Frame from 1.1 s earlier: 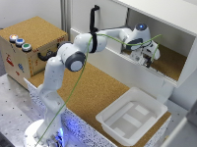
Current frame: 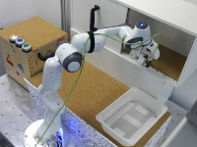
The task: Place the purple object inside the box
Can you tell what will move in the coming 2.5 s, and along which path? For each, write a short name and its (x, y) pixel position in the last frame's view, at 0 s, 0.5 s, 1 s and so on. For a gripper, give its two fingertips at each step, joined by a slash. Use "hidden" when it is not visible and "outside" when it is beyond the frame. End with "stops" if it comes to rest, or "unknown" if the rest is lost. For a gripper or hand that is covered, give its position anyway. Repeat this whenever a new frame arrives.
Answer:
purple object: hidden hidden hidden (136, 95) (133, 108) (132, 110)
gripper: (149, 57)/(146, 55) (145, 61)/(141, 59) (144, 75)/(140, 73) (140, 92)/(136, 89) (137, 106)/(133, 104) (136, 109)/(132, 106)

